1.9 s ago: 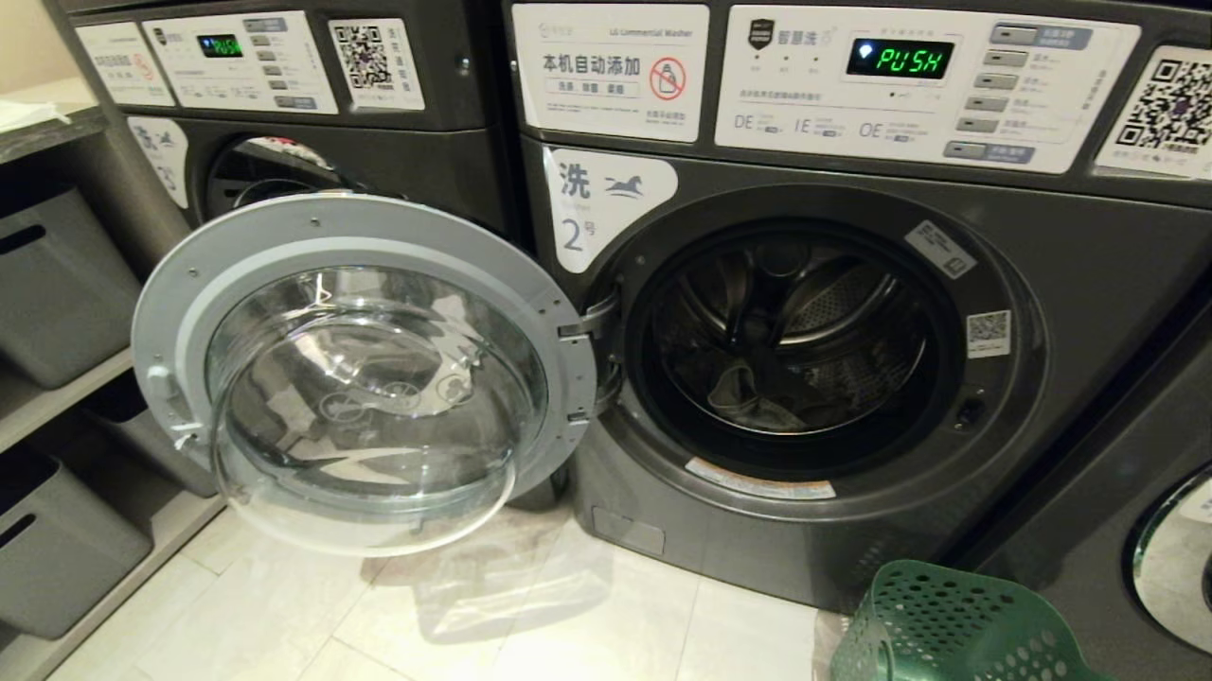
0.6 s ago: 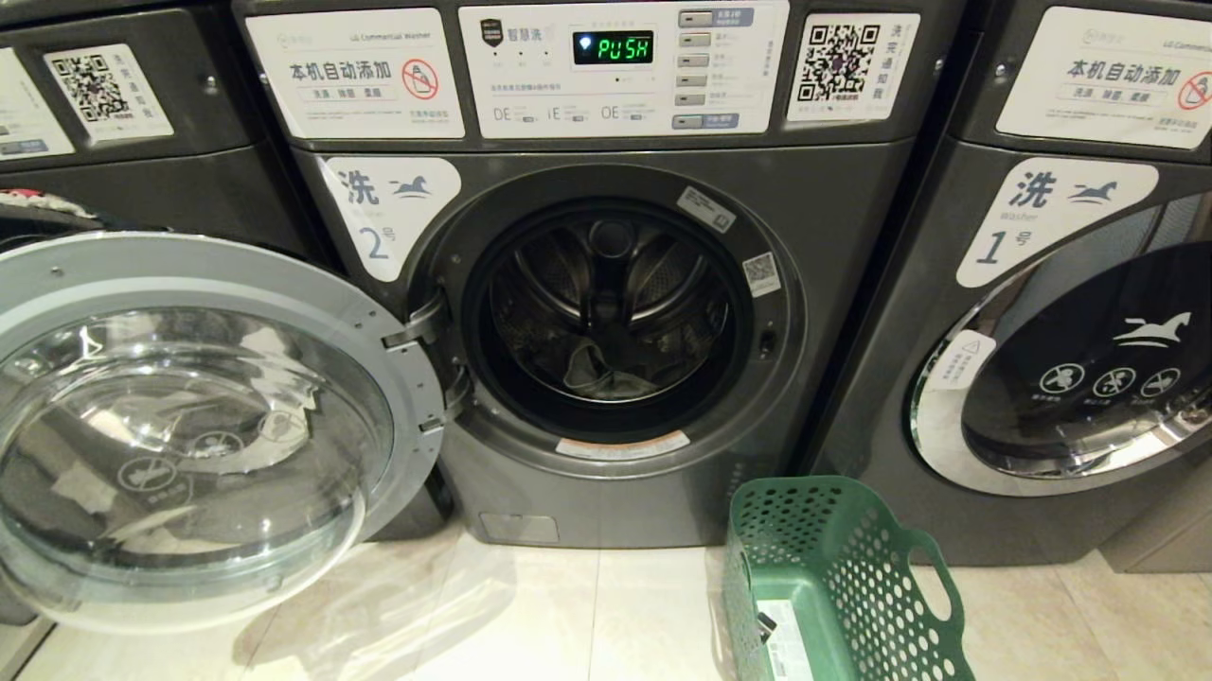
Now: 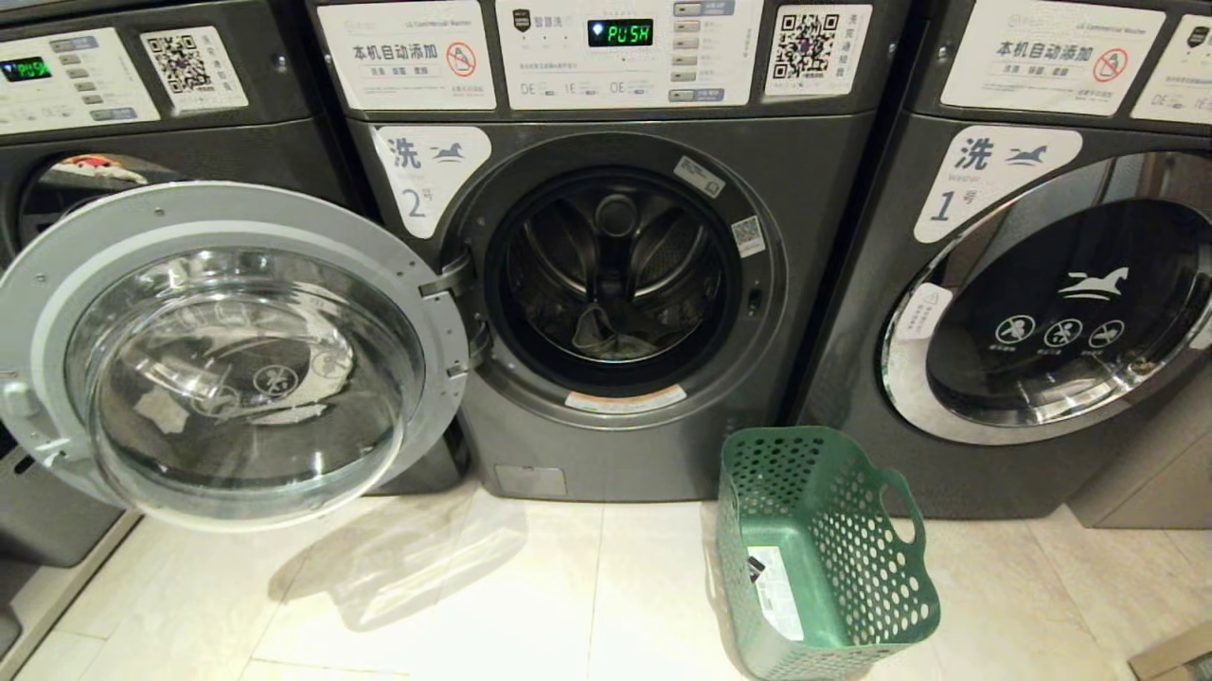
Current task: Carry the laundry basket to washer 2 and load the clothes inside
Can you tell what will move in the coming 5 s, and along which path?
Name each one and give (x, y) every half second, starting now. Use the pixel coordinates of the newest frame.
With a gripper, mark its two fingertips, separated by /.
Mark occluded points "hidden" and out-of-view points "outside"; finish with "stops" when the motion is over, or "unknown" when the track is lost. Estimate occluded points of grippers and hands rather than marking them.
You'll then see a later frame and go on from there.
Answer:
round glass washer door: (231, 342) (231, 339) (231, 339) (231, 339) (231, 339) (231, 339) (231, 339) (231, 339) (231, 342) (231, 350) (234, 374)
robot's left gripper: outside outside outside outside outside outside (0, 156)/(3, 154) (53, 197)/(55, 195) (63, 217)/(65, 215) (87, 246)/(89, 245) (96, 266)/(97, 264)

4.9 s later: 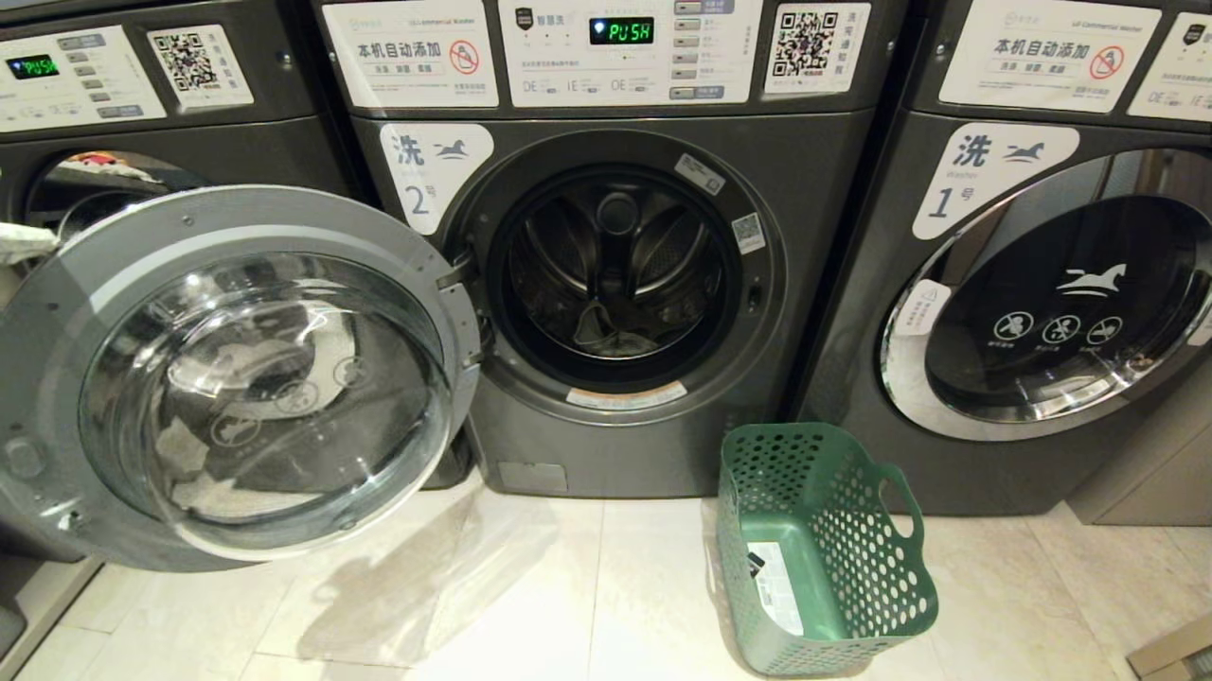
round glass washer door: (233, 371) (242, 396) (240, 400) (237, 402) (237, 407) (323, 418) (556, 364) (610, 287) (614, 279) stops
robot's left gripper: (95, 264)/(96, 261) (108, 270)/(109, 267) (52, 134)/(53, 130) (86, 268)/(88, 265) (129, 313)/(131, 311) (230, 299)/(232, 296) (451, 297)/(452, 294) (494, 324)/(495, 321) (484, 317)/(486, 314) (442, 280)/(444, 277) (422, 280)/(424, 277)
robot's right gripper: outside outside outside outside outside outside outside outside (985, 362)/(988, 362) (777, 376)/(779, 376) (756, 323)/(758, 323)

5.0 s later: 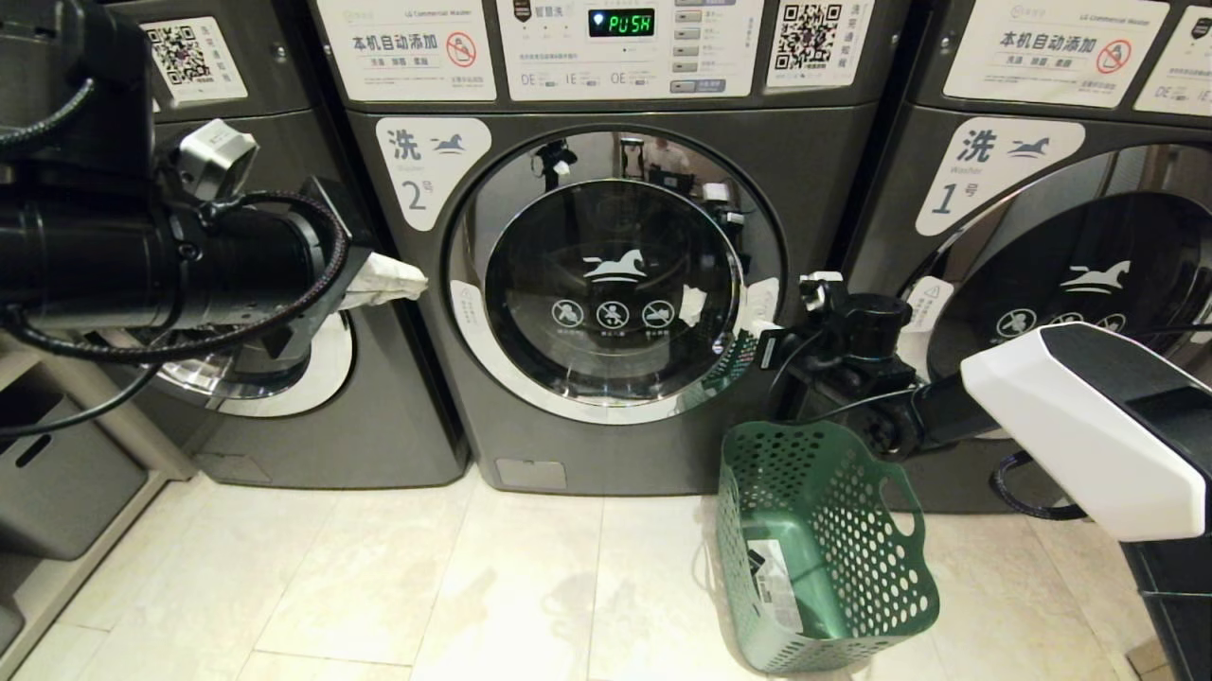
round glass washer door: (614, 276) (614, 276) (614, 276) (614, 276) (614, 276) (614, 276) (614, 276) (613, 253) (612, 222) (612, 208) (612, 206)
robot's left gripper: (422, 280)/(424, 277) (400, 266)/(403, 263) (398, 262)/(400, 259) (367, 265)/(370, 263) (325, 275)/(329, 274) (330, 274)/(334, 272) (346, 283)/(350, 282) (327, 310)/(331, 309) (323, 306)/(327, 305) (320, 320)/(324, 319) (301, 336)/(305, 335)
robot's right gripper: (756, 323)/(758, 323) (752, 302)/(754, 302) (771, 299)/(773, 299) (770, 299)/(773, 299) (768, 305)/(770, 305) (766, 307)/(768, 307) (777, 302)/(779, 302) (779, 293)/(781, 293) (779, 281)/(781, 281) (777, 265)/(779, 265) (765, 258)/(768, 258)

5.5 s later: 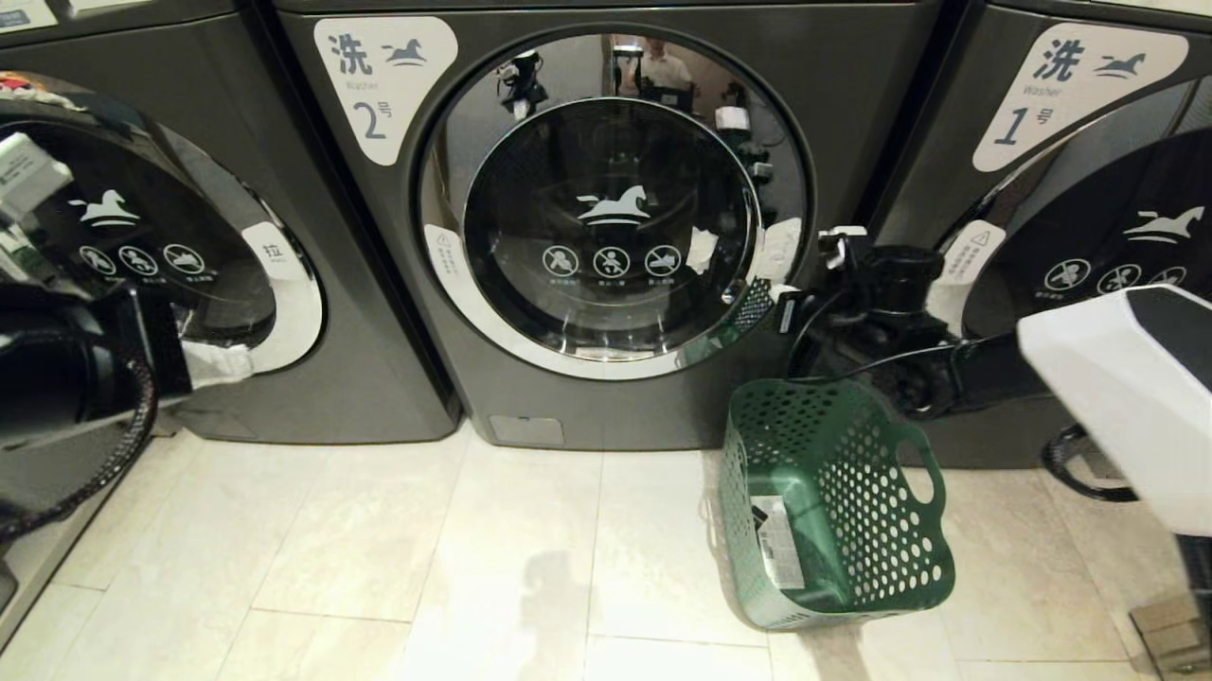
robot's left gripper: (252, 359)/(256, 358) (213, 525)/(218, 524) (82, 609)/(87, 608) outside outside outside outside stops
robot's right gripper: (773, 286)/(776, 286) (902, 371)/(905, 371) (1162, 540)/(1166, 539) outside outside outside stops

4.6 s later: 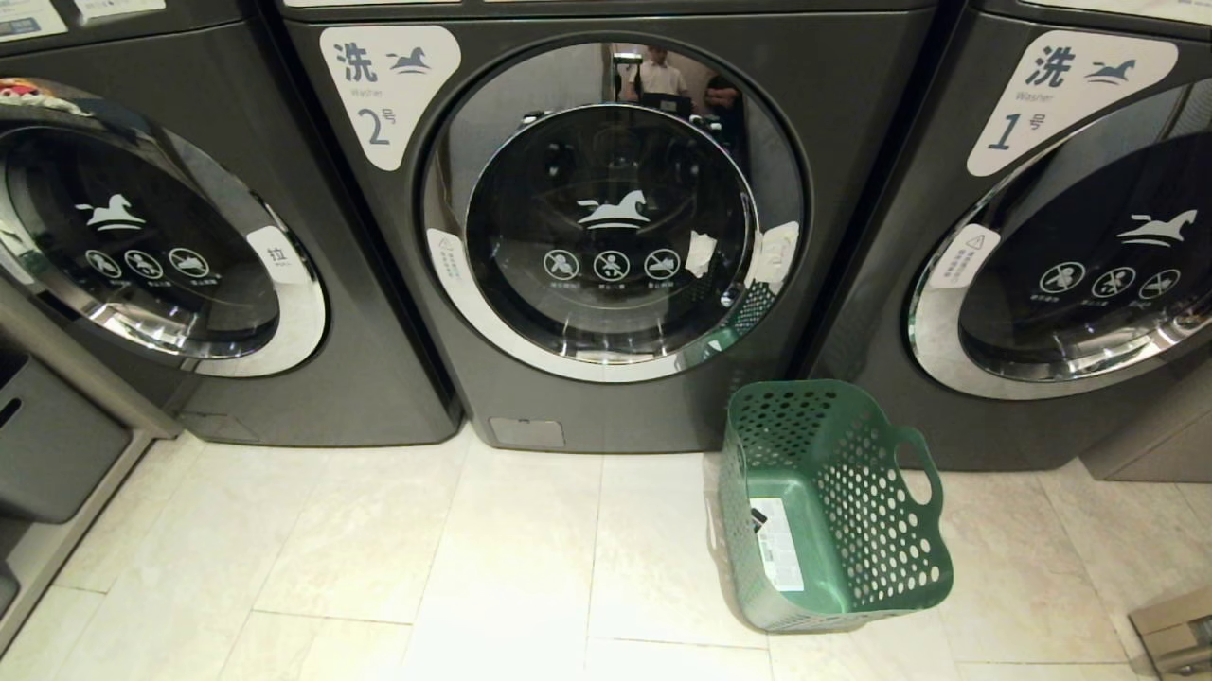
round glass washer door: (612, 210) (612, 231) (613, 253) (614, 275) (614, 310) (614, 342) (614, 352) stops
robot's right gripper: outside outside outside outside outside outside outside outside outside (953, 352)/(956, 350) (749, 257)/(752, 257)

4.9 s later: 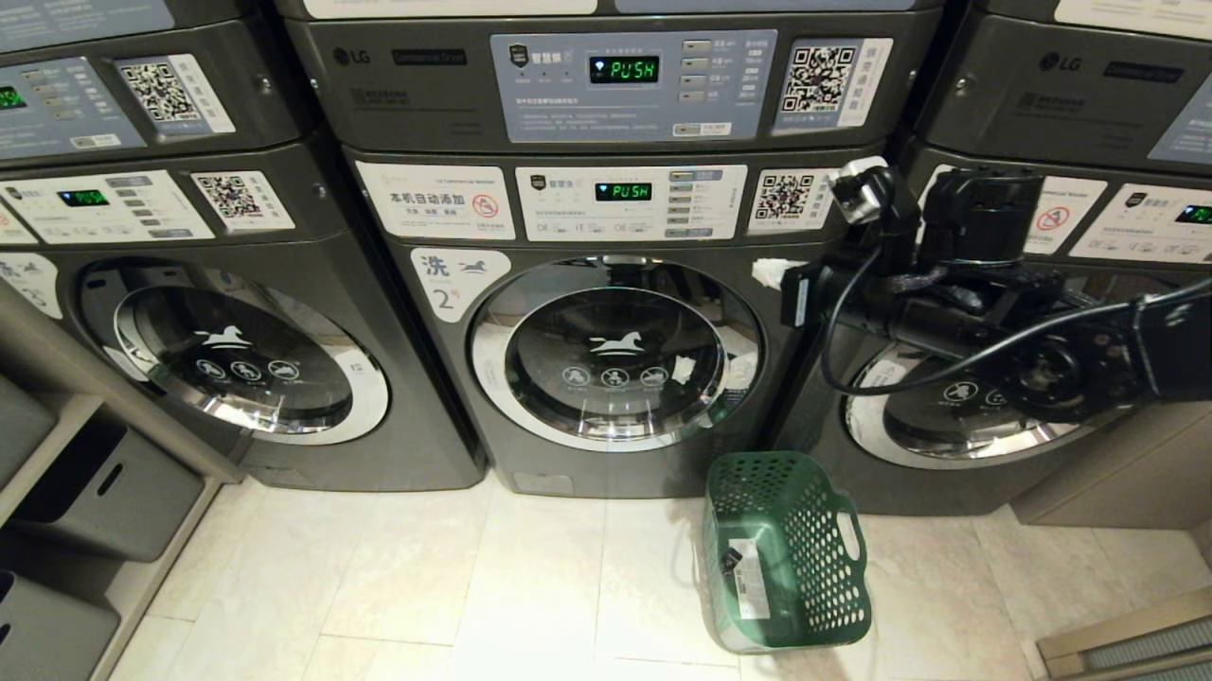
round glass washer door: (614, 352) (614, 352) (614, 352) (614, 352) (614, 352) (614, 352) (614, 352) (614, 352) (614, 352) (614, 335) (614, 315)
robot's right gripper: (759, 266)/(762, 265) (717, 256)/(720, 256) (709, 216)/(712, 215) (691, 210)/(693, 209) (683, 207)/(686, 206) (687, 217)/(689, 216) (695, 214)/(697, 213) (754, 303)/(757, 302) (853, 366)/(856, 365) (853, 343)/(857, 342) (832, 334)/(835, 333)

